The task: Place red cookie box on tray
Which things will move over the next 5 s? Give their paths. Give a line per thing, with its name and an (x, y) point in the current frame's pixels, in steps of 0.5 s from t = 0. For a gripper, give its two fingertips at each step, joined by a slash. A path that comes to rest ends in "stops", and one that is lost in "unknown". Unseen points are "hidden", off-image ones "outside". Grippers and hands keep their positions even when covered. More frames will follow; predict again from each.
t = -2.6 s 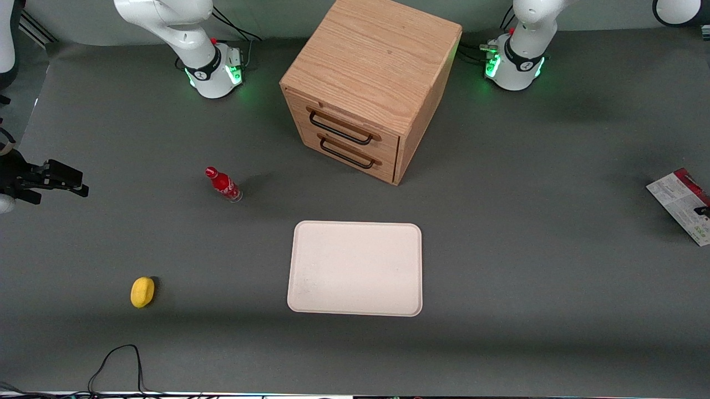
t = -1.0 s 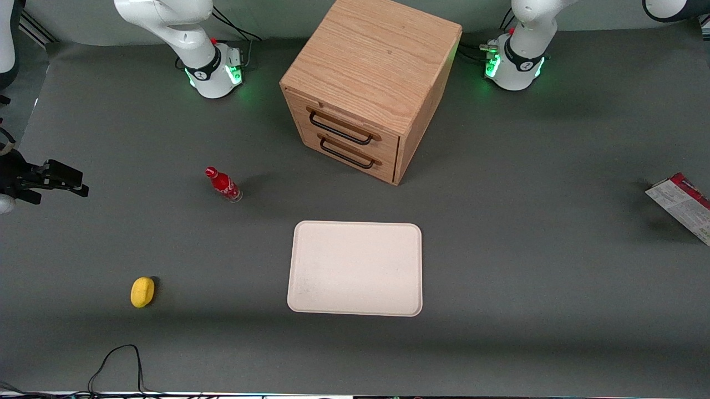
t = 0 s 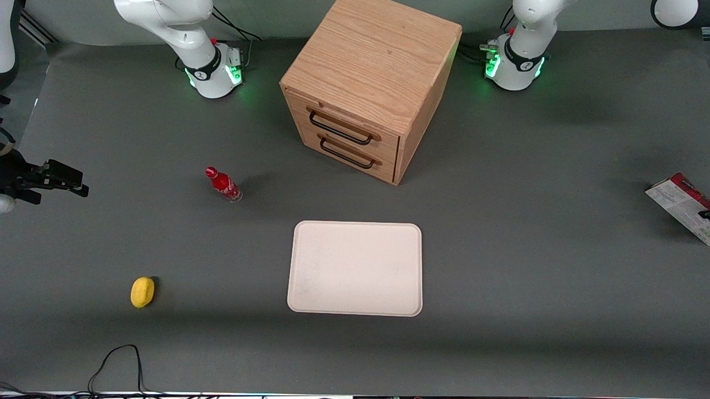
red cookie box: (690, 208) (692, 208) (701, 195) (704, 176) (624, 182) (495, 217) (424, 245) (407, 251) (409, 257) stops
right gripper: (699, 214)/(709, 203) (702, 210)/(709, 202) outside outside (569, 194)/(581, 187) (488, 219)/(502, 214) (414, 246)/(428, 244) (398, 249)/(413, 249) (400, 256)/(415, 256) (400, 257)/(415, 257) (394, 258)/(420, 258)

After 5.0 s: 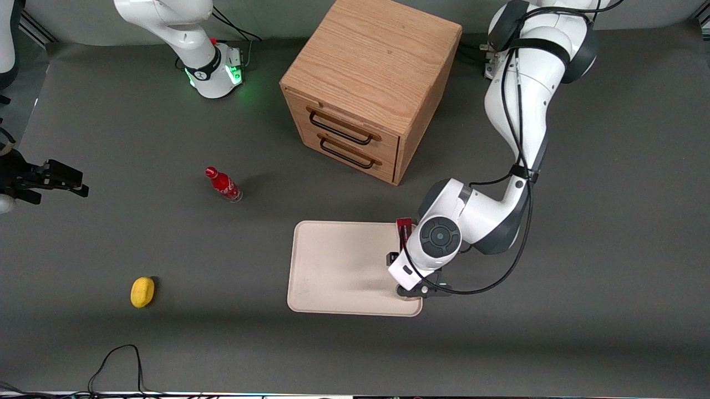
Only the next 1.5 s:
right gripper: (394, 258)/(420, 258) (401, 258)/(428, 258) (474, 223)/(489, 218) (565, 179)/(565, 167)

